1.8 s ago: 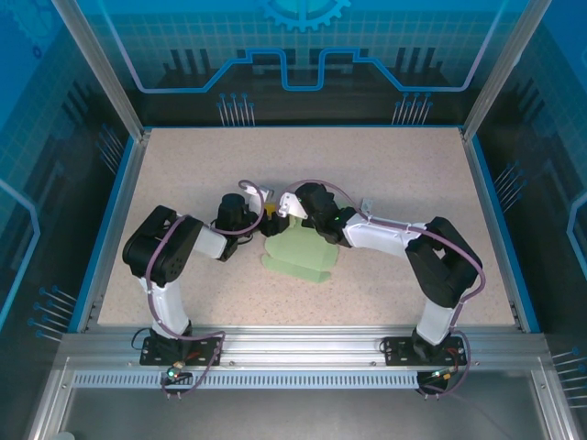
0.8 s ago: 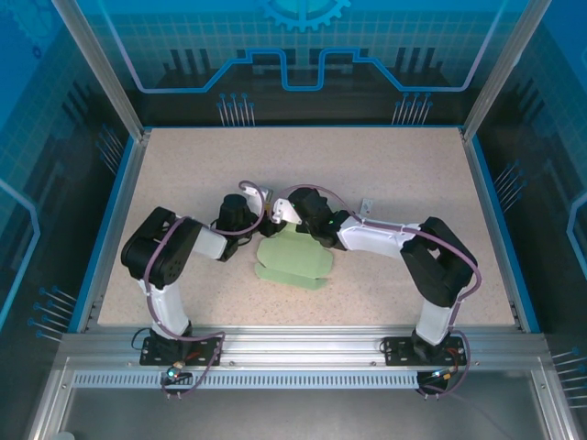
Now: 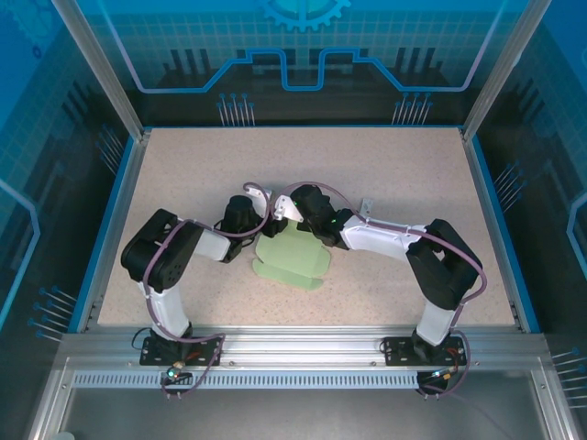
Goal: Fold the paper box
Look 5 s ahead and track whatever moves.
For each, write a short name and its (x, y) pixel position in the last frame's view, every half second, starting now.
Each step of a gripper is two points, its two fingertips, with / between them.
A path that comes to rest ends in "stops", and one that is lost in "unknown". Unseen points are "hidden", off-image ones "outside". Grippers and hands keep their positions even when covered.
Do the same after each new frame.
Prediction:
robot's left gripper: (275, 210)/(286, 214) (277, 205)/(286, 209) (279, 205)/(283, 206) (277, 206)/(280, 207) (276, 206)/(281, 208) (266, 209)/(281, 213) (266, 214)/(283, 219) (273, 222)/(285, 226) (277, 219)/(283, 221) stops

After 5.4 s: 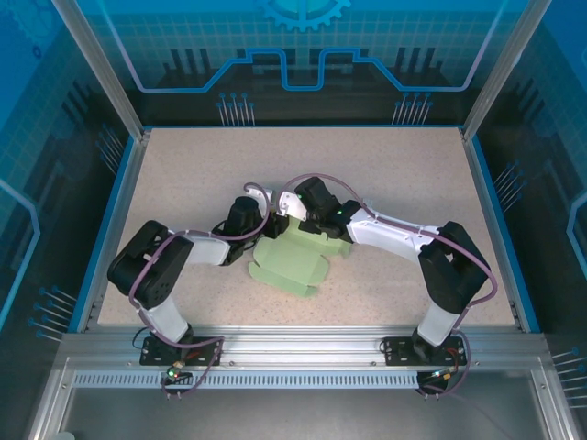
robot's left gripper: (273, 212)/(286, 215) (276, 205)/(285, 208) (281, 205)/(284, 206) (280, 207)/(282, 207) (276, 206)/(285, 209) (275, 208)/(290, 214) (272, 222)/(286, 227) (276, 222)/(288, 226) (278, 219)/(283, 221) stops

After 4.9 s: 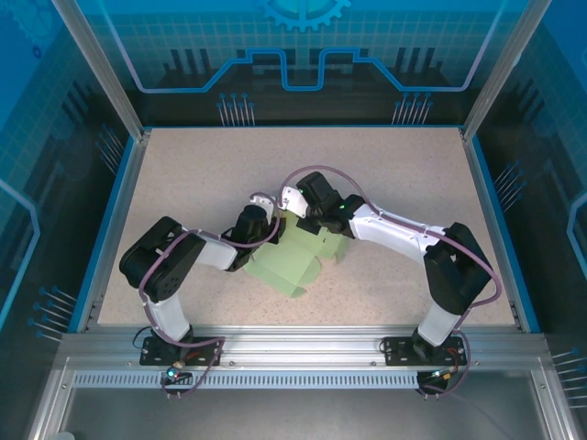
robot's left gripper: (270, 215)/(280, 218) (272, 215)/(277, 216) (267, 212)/(281, 215) (270, 206)/(283, 210) (277, 204)/(283, 206) (276, 202)/(282, 204) (270, 202)/(283, 206) (271, 205)/(285, 210) (279, 209)/(287, 212) stops

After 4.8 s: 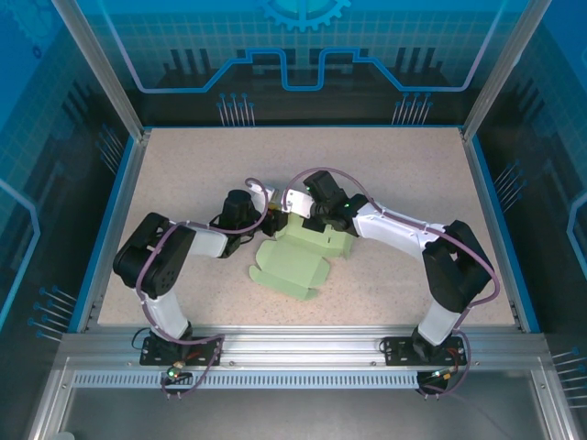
robot's left gripper: (280, 209)/(287, 213) (281, 208)/(286, 210) (280, 207)/(283, 208) (279, 206)/(281, 207) (279, 206)/(283, 207) (273, 205)/(285, 209) (272, 206)/(287, 211) (272, 210)/(287, 216) (276, 217)/(290, 223) (278, 222)/(288, 227) (281, 222)/(287, 225)

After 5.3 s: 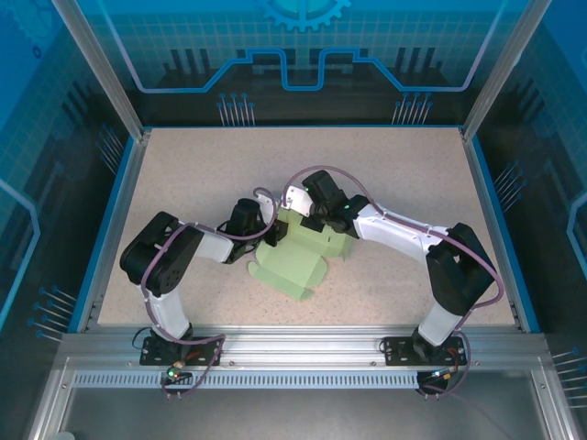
robot's left gripper: (282, 222)/(286, 224) (278, 219)/(289, 224) (274, 213)/(287, 220) (278, 217)/(287, 222) (278, 220)/(286, 224) (277, 215)/(288, 221) (277, 221)/(286, 226) (273, 223)/(285, 230) (268, 212)/(282, 218) (269, 219)/(282, 225) (278, 221)/(286, 226)
robot's right gripper: (305, 208)/(305, 208) (306, 208)/(306, 207) (307, 205)/(307, 205) (306, 210)/(306, 210) (303, 207)/(303, 207) (301, 211)/(301, 211) (298, 217)/(298, 217) (296, 219)/(296, 219) (298, 218)/(298, 218) stops

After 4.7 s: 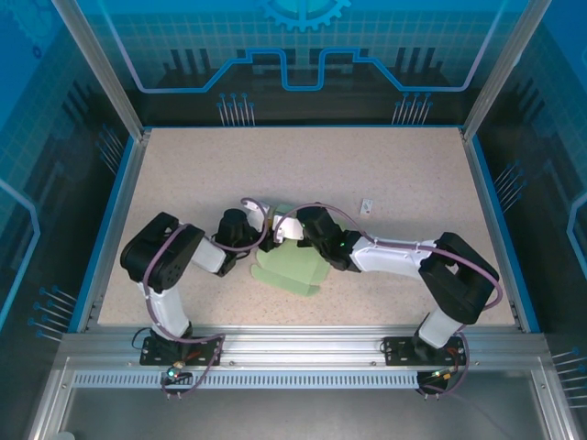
robot's left gripper: (274, 223)/(285, 229) (279, 221)/(286, 225) (279, 220)/(287, 224) (282, 219)/(285, 221) (281, 216)/(283, 217) (283, 213)/(286, 214) (278, 216)/(288, 220) (276, 209)/(289, 214) (274, 206)/(290, 213) (277, 207)/(287, 212) (283, 207)/(289, 210)

